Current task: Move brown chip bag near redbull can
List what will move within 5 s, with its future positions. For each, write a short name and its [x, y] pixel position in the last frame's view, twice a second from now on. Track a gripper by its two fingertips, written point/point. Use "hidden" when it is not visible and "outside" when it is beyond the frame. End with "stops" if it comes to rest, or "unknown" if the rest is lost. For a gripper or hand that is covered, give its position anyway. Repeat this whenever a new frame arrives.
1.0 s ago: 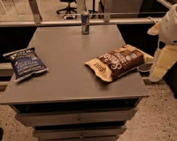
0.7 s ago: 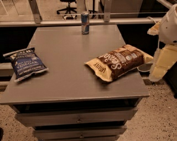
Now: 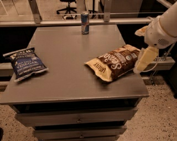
brown chip bag: [119, 63] [119, 62] [119, 61] [119, 54] [120, 45] [116, 38] [116, 36] [113, 33] [107, 30] [101, 30] [98, 29]
white robot gripper with yellow fingers: [136, 34]/[136, 72] [129, 41]/[129, 69] [123, 49]/[123, 67] [123, 45]/[122, 55] [123, 36]/[122, 45] [120, 29]/[118, 38] [120, 28]/[119, 36] [119, 25]/[118, 34] [114, 22]/[113, 30] [107, 21]/[107, 30] [103, 20]/[104, 29]

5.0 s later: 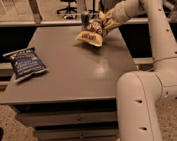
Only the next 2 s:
white robot gripper with yellow fingers: [103, 20]/[104, 29] [104, 20]/[105, 28] [105, 20]/[105, 28] [104, 15]/[104, 30] [106, 5]/[107, 36]

